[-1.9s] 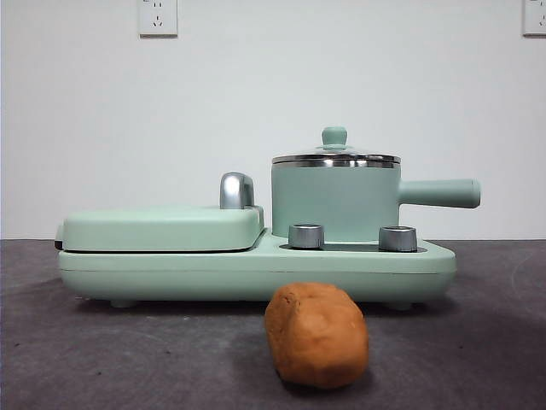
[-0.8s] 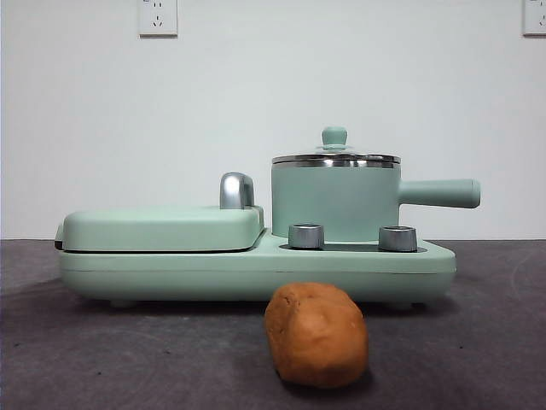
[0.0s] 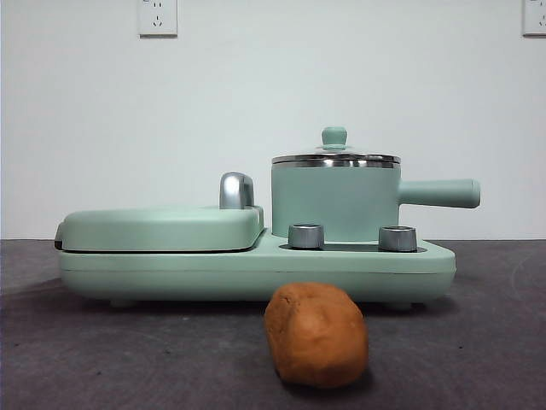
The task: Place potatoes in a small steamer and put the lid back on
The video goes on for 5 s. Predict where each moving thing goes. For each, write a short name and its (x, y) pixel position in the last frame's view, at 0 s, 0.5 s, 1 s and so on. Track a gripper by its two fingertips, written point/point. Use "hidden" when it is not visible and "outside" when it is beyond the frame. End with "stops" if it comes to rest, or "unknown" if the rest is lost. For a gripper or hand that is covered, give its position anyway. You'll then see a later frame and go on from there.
glass lid with green knob: (335, 150) (335, 150) (335, 150) (335, 150) (335, 150) (335, 150) (335, 150) (335, 150) (333, 145) (302, 123) (233, 97)
left gripper: outside (80, 12)/(108, 0) (145, 32)/(184, 0) (207, 57)/(255, 16) (264, 86)/(315, 56) (306, 122)/(356, 103) (315, 144)/(366, 130) (320, 145)/(351, 140) (319, 135)/(346, 131) (289, 108)/(315, 104) (221, 79)/(248, 78)

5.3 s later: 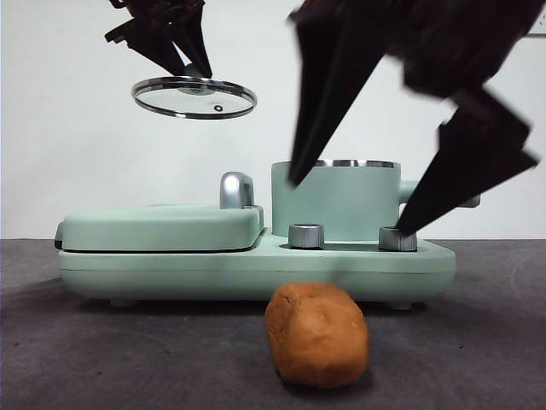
glass lid with green knob: (195, 95) (184, 97) (184, 97) (184, 97) (184, 97) (184, 97) (210, 92) (283, 93) (331, 123) (334, 144) (332, 147)
orange-brown potato: (317, 335) (317, 327) (318, 220) (327, 98) (348, 171) hidden hidden hidden hidden hidden hidden
left gripper: (184, 76)/(211, 77) (174, 78)/(200, 79) (174, 78)/(200, 79) (174, 78)/(200, 79) (174, 78)/(200, 79) (174, 78)/(200, 80) (198, 73)/(225, 75) (268, 76)/(296, 73) (317, 110)/(344, 105) (321, 133)/(347, 129) (319, 138)/(346, 135)
right gripper: (293, 184)/(399, 233) (262, 297)/(354, 302) (288, 225)/(347, 207) (304, 101)/(347, 96) (324, 175)/(358, 171) (323, 157)/(375, 160) (441, 54)/(477, 75) outside outside outside outside

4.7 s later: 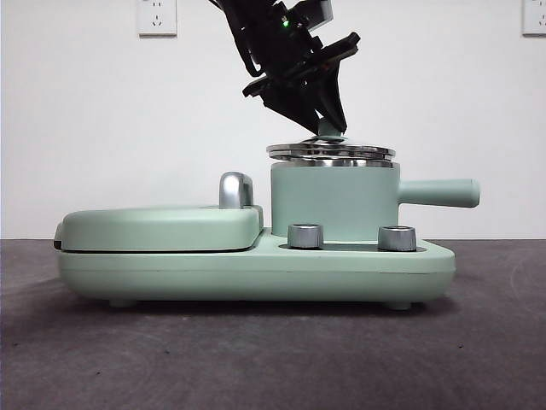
left gripper: (318, 135)/(345, 132) (320, 139)/(347, 137) (322, 142)/(348, 140) (322, 142)/(349, 140) (323, 142)/(349, 140) (322, 143)/(348, 140) (269, 81)/(329, 45) outside outside outside outside

